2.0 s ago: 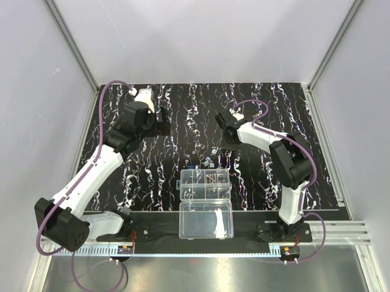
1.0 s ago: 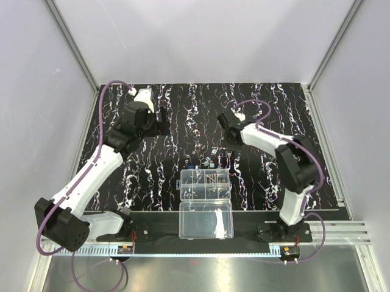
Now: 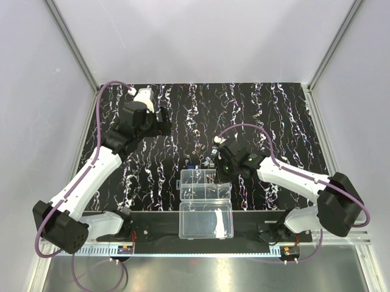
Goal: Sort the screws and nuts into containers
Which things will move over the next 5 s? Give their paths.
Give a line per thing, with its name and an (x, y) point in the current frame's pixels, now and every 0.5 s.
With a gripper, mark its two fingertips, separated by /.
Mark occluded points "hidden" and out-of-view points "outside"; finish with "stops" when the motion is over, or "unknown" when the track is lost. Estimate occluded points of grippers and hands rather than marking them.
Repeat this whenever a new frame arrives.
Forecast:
robot's right gripper: (216, 181)/(216, 181) (210, 188)/(214, 187) (218, 144)/(231, 145) (229, 152)/(236, 154) (229, 153)/(233, 155) (231, 155)/(231, 155) (228, 146)/(228, 146) (215, 181)/(215, 181) (211, 188)/(211, 188) (203, 176)/(215, 171) (232, 143)/(241, 144)

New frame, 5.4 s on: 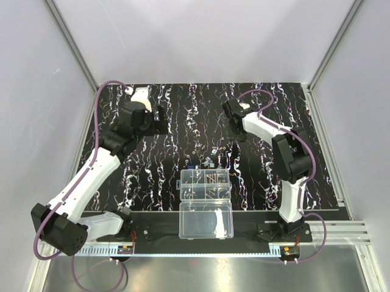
robot's right gripper: (233, 140)/(239, 141) (233, 143)/(236, 144) (234, 145)/(234, 145) (221, 142)/(221, 142) (215, 177)/(215, 177) (210, 185)/(210, 185) (204, 167)/(214, 164) (213, 136)/(221, 136) (218, 137)/(223, 137) (219, 141)/(222, 141) (220, 140)/(220, 140)

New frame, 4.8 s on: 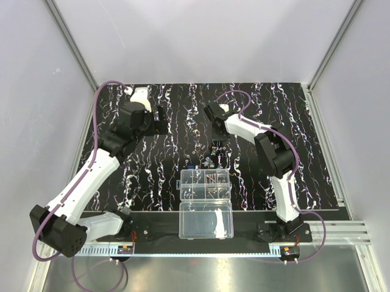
robot's right gripper: (220, 140)/(221, 140) (221, 141)/(221, 141) (216, 153)/(216, 153) (217, 183)/(217, 183) (212, 189)/(214, 188) (207, 161)/(219, 159) (227, 150)/(235, 150) (230, 143)/(235, 143) (228, 144)/(233, 143) (229, 144)/(229, 144) (220, 136)/(220, 136)

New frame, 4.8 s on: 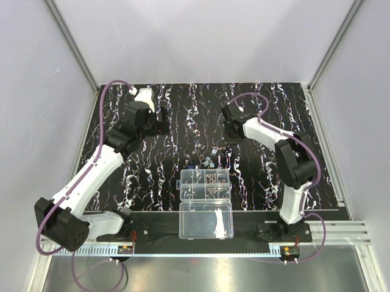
robot's right gripper: (230, 144)/(230, 144) (199, 154)/(199, 154) (199, 170)/(199, 170) (196, 172)/(201, 169) (195, 151)/(200, 150) (198, 157)/(203, 156) (201, 155)/(205, 155) (203, 156)/(203, 156) (202, 154)/(202, 154) (199, 171)/(199, 171) (196, 175)/(202, 172)

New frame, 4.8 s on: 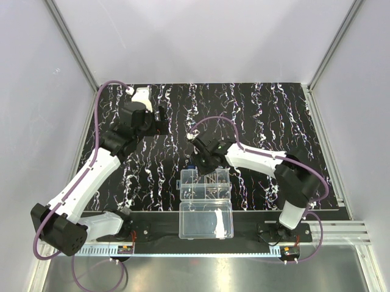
robot's right gripper: (199, 174)/(199, 174) (190, 163)/(199, 159) (204, 150)/(209, 149) (202, 149)/(208, 149) (203, 147)/(207, 147) (205, 146)/(206, 146) (208, 148)/(209, 148) (200, 158)/(200, 158) (201, 146)/(204, 145) (206, 145)/(209, 145) (206, 146)/(208, 146)

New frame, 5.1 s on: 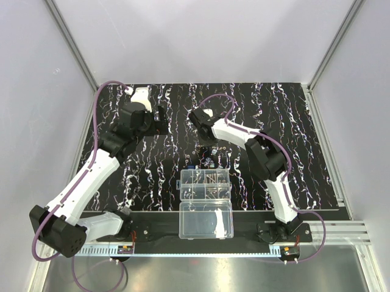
robot's right gripper: (207, 146)/(207, 146) (209, 145)/(209, 145) (199, 170)/(199, 170) (197, 164)/(197, 163) (202, 148)/(205, 147) (201, 146)/(204, 146) (201, 145)/(204, 145) (201, 144)/(203, 144) (202, 144)/(203, 144) (202, 144)/(202, 144) (205, 146)/(205, 146)

